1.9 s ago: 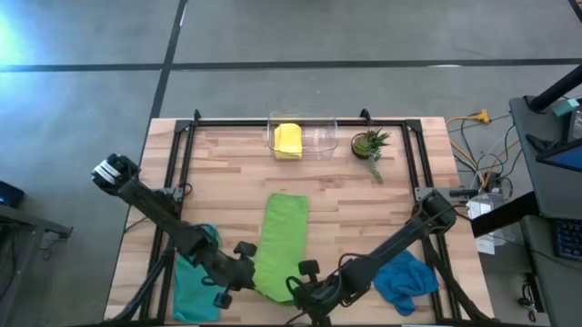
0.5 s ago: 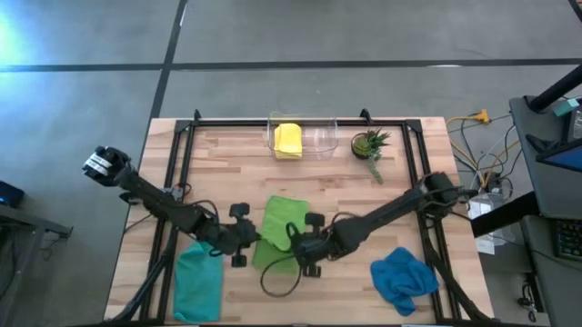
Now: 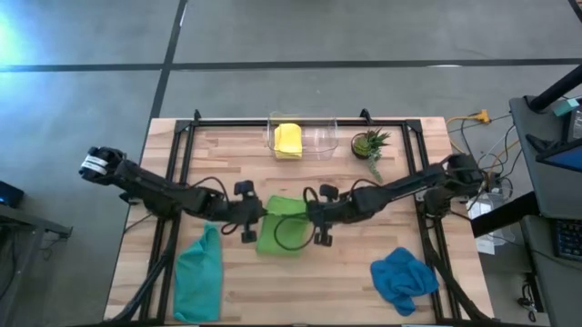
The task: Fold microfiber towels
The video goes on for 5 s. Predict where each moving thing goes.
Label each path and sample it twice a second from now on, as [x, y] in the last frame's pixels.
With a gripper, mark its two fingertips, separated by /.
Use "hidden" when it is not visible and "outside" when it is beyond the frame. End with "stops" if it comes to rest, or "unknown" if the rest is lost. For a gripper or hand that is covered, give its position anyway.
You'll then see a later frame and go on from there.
robot's left gripper: [268, 212]/[268, 212] [269, 203]/[269, 203] [268, 199]/[268, 199] [271, 187]/[273, 194] [267, 211]/[269, 217] [264, 217]/[265, 219] [266, 218]/[267, 219] [264, 219]/[265, 220] [260, 225]/[260, 226] [255, 234]/[255, 236] [252, 240]/[252, 242]
robot's right gripper: [312, 218]/[312, 218] [310, 215]/[310, 215] [311, 208]/[311, 208] [302, 210]/[303, 207] [295, 215]/[296, 212] [307, 209]/[308, 207] [297, 220]/[298, 218] [302, 227]/[303, 226] [297, 244]/[298, 242] [292, 248]/[293, 247] [289, 246]/[290, 244]

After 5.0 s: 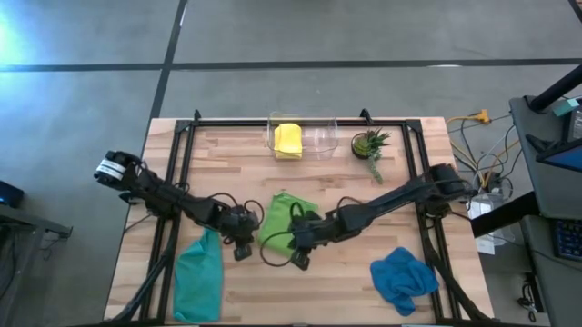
robot's left gripper: [252, 240]/[252, 242] [264, 232]/[264, 232] [276, 243]/[276, 243] [268, 242]/[268, 242] [266, 246]/[266, 246] [266, 246]/[266, 246] [274, 251]/[274, 251] [277, 253]/[276, 261] [282, 247]/[275, 262] [288, 246]/[280, 258] [285, 244]/[279, 254]
robot's right gripper: [289, 246]/[290, 244] [314, 231]/[315, 228] [322, 244]/[322, 241] [321, 259]/[316, 249] [320, 260]/[315, 252] [319, 256]/[316, 248] [317, 249]/[317, 248] stops

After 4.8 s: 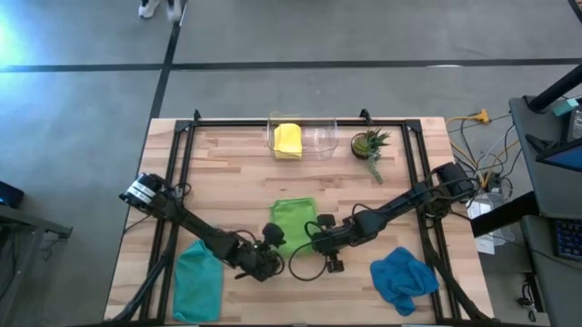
robot's left gripper: [286, 241]/[279, 252] [286, 253]/[282, 259] [278, 257]/[276, 261] [283, 250]/[278, 260] [286, 244]/[282, 254] [284, 248]/[280, 258] [278, 246]/[277, 252] [274, 254]/[274, 254] [277, 257]/[277, 259] [280, 253]/[280, 267] [278, 252]/[279, 268]

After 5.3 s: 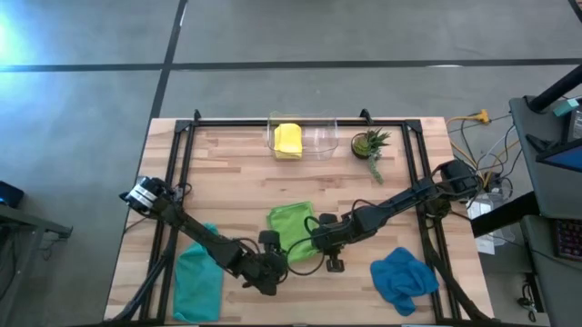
green microfiber towel: [294, 232] [292, 232] [290, 233] [289, 232] [287, 231] [286, 231] [286, 232] [286, 230] [285, 225] [285, 219] [282, 209]
robot's left gripper: [289, 252]/[288, 268] [285, 249]/[286, 260] [286, 250]/[286, 250] [281, 245]/[281, 245] [280, 245]/[280, 245] [274, 248]/[274, 248] [278, 249]/[278, 249] [281, 243]/[281, 243] [278, 233]/[278, 233] [275, 220]/[275, 220] [276, 211]/[276, 211]
robot's right gripper: [318, 251]/[318, 251] [318, 251]/[318, 251] [313, 253]/[313, 253] [311, 247]/[311, 246] [301, 238]/[301, 237] [310, 242]/[310, 241] [296, 236]/[296, 235] [298, 235]/[298, 235] [301, 226]/[301, 226] [308, 215]/[308, 215] [311, 218]/[311, 218]

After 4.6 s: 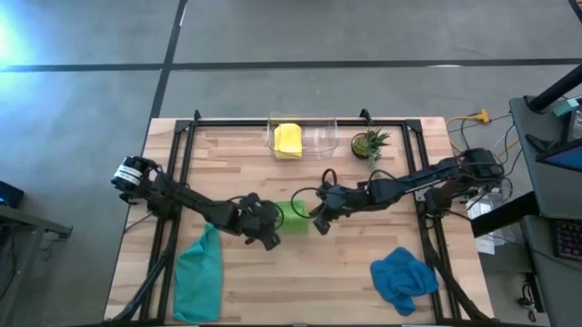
green microfiber towel: [285, 217] [282, 207] [280, 199] [282, 197] [284, 196] [277, 194] [273, 193] [269, 193] [267, 192] [269, 204] [272, 219]
robot's left gripper: [276, 218]/[276, 218] [275, 208]/[275, 208] [269, 192]/[272, 196] [264, 177]/[271, 186] [276, 192]/[278, 199] [276, 194]/[277, 202] [272, 191]/[274, 199] [263, 189]/[265, 196] [251, 170]/[256, 176] [269, 181]/[271, 183] [275, 211]/[275, 211]
robot's right gripper: [310, 214]/[310, 214] [310, 218]/[310, 218] [307, 218]/[307, 218] [299, 212]/[299, 212] [295, 204]/[295, 200] [287, 207]/[288, 196] [286, 197]/[287, 186] [292, 192]/[294, 182] [295, 186]/[299, 177] [304, 190]/[308, 182] [313, 224]/[315, 216]

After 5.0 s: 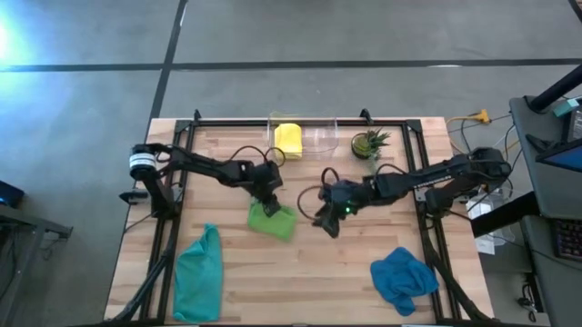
green microfiber towel: [272, 219] [272, 223] [272, 227] [272, 229] [271, 230] [271, 230] [270, 229] [268, 227] [267, 223] [266, 217] [266, 208]
robot's left gripper: [275, 211]/[275, 211] [269, 202]/[269, 202] [261, 217]/[261, 218] [265, 218]/[266, 219] [262, 218]/[262, 221] [257, 214]/[257, 224] [256, 215]/[257, 225] [255, 210]/[256, 221] [254, 208]/[255, 217] [255, 209]/[255, 210] [253, 203]/[253, 204]
robot's right gripper: [313, 224]/[315, 216] [303, 231]/[305, 222] [298, 230]/[304, 227] [293, 228]/[298, 225] [291, 227]/[296, 223] [288, 228]/[293, 223] [286, 228]/[287, 226] [284, 224]/[284, 224] [280, 219]/[280, 219] [282, 214]/[282, 214] [285, 200]/[285, 200]

